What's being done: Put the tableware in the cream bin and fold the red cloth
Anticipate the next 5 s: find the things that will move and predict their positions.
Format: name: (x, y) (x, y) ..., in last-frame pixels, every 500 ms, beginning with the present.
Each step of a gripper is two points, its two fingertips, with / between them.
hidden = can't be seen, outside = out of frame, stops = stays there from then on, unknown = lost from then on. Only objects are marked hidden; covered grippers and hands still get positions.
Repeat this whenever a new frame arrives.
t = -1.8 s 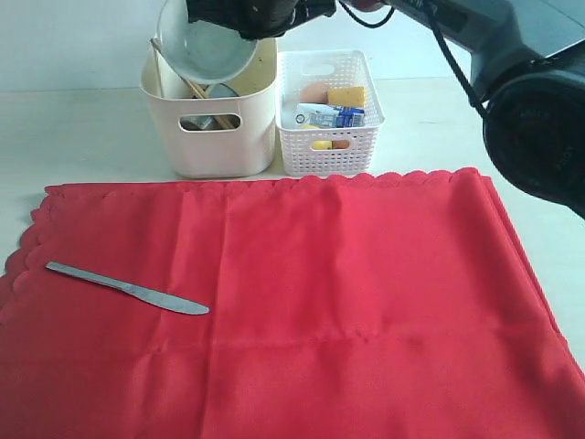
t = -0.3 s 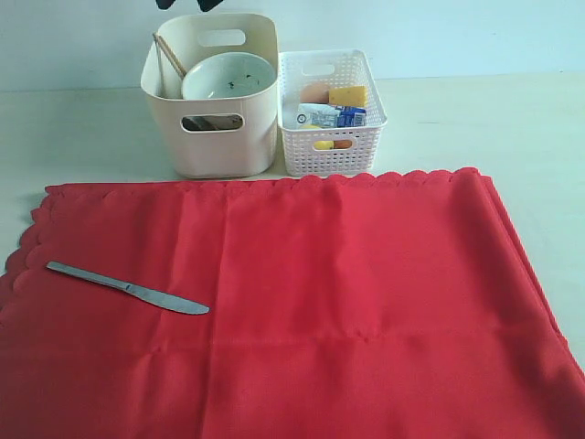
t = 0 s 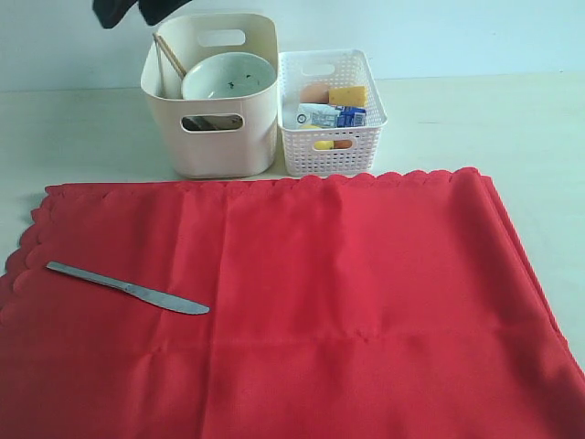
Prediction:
metal table knife: (129, 288) (129, 288) (129, 288) (129, 288) (129, 289) (131, 291) (133, 204) (139, 48) (176, 19) (192, 48) (193, 72)
robot's right gripper: (98, 18)/(145, 17) (28, 138)/(72, 122) (53, 227)/(84, 204) (81, 285)/(107, 257) (110, 291)/(130, 267) (114, 291)/(122, 282) (115, 202)/(124, 196) (111, 15)/(123, 13) outside (175, 20)/(184, 15) (193, 68)/(206, 61)

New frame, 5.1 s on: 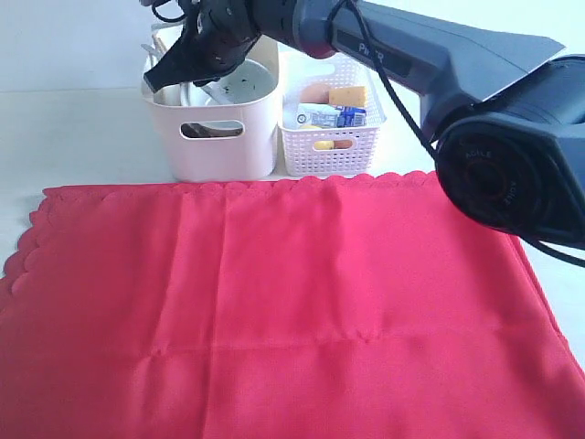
robot's right gripper: (192, 73)/(211, 62) (181, 1)/outside outside outside outside outside outside outside outside (529, 94)/(531, 92) (517, 190)/(520, 189)

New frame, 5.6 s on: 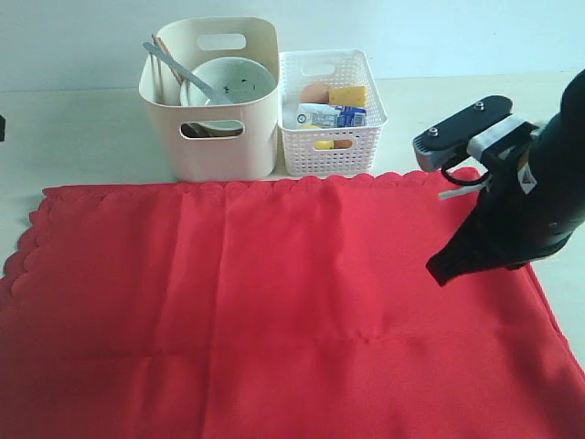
red scalloped cloth: (279, 313) (279, 313) (279, 313) (278, 313) (278, 313) (277, 312) (276, 312) (276, 311) (270, 309) (256, 305) (268, 307)
robot's left gripper: outside outside/(40, 255) outside/(33, 265) outside/(20, 270) outside/(35, 289) (7, 316)/(52, 293) (1, 344)/(47, 319) (59, 336)/(94, 314) (74, 311)/(77, 310) (36, 241)/(39, 240) (112, 212)/(114, 212)
robot's right gripper: (481, 256)/(483, 255) (448, 293)/(450, 292) (478, 259)/(480, 258) (476, 286)/(477, 286) (473, 289)/(475, 289) (471, 286)/(472, 286) (468, 283)/(470, 283) (468, 283)/(470, 283) (463, 284)/(464, 284) (445, 288)/(446, 288) (408, 299)/(409, 299)

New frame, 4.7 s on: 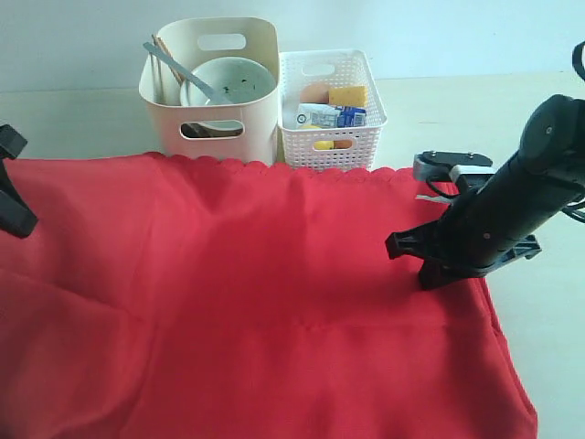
red scalloped cloth: (250, 304) (280, 309) (309, 315) (338, 320) (342, 321) (343, 320) (345, 320) (346, 320) (354, 320) (359, 322) (363, 324)
robot's left gripper: (49, 231)/(52, 230) (149, 204)/(151, 203) (258, 224)/(262, 223) (374, 268)/(378, 268) (382, 253)/(421, 244) (291, 239)/(343, 243) (252, 275)/(301, 277) (258, 302)/(306, 302) (385, 323)/(421, 319) outside (382, 418)/(430, 437)
robot's right gripper: (428, 293)/(429, 293) (407, 300)/(408, 300) (406, 300)/(407, 300) (405, 300)/(405, 300) (474, 260)/(475, 260) (517, 227)/(518, 227) (517, 228)/(517, 228) (516, 229)/(516, 228) (513, 225)/(513, 225) stops

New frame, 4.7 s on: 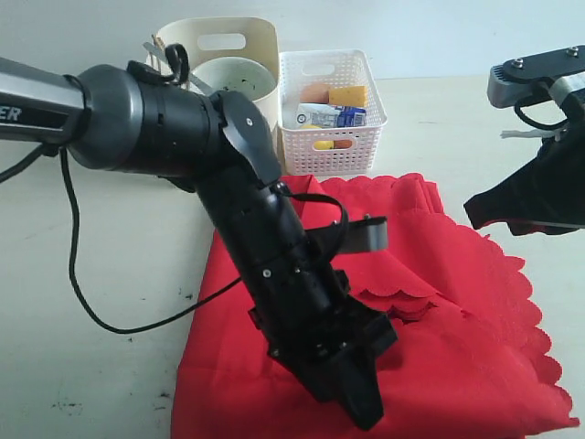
red scalloped cloth: (361, 324) (364, 324) (364, 324) (364, 324) (374, 315) (382, 309) (383, 309) (384, 310) (384, 310) (383, 311) (379, 313)
robot's left gripper: (376, 428)/outside outside (322, 326)/(401, 350) (303, 301)/(375, 298) (287, 317)/(358, 320) (269, 360)/(337, 368) (268, 366)/(337, 373) (286, 334)/(344, 341) (335, 386)/(396, 431) outside outside
robot's right gripper: (512, 223)/(512, 223) (509, 221)/(510, 221) (452, 262)/(452, 262) (397, 346)/(397, 346) (408, 290)/(409, 290) (380, 218)/(381, 218) (441, 142)/(441, 142) (436, 195)/(436, 195) (461, 312)/(462, 312) (519, 406)/(520, 406) (539, 431)/(539, 431)

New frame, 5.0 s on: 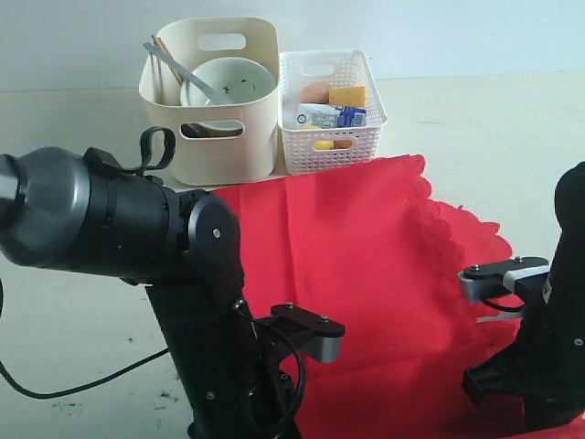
red scalloped cloth: (379, 313) (378, 313) (378, 313) (386, 313) (405, 313) (437, 312) (519, 309) (550, 302) (546, 292) (531, 250) (512, 198)
robot's left gripper: outside (312, 437)/outside (239, 322)/(309, 376) (56, 286)/(136, 316) outside outside outside outside stops
robot's right gripper: (539, 431)/(539, 431) (500, 296)/(500, 296) (397, 285)/(397, 284) (324, 295)/(324, 295) (342, 305)/(343, 305) (396, 308)/(397, 308) (503, 305)/(504, 304) (539, 284)/(539, 284) (539, 255)/(539, 255) (517, 243)/(517, 243) (479, 175)/(479, 175)

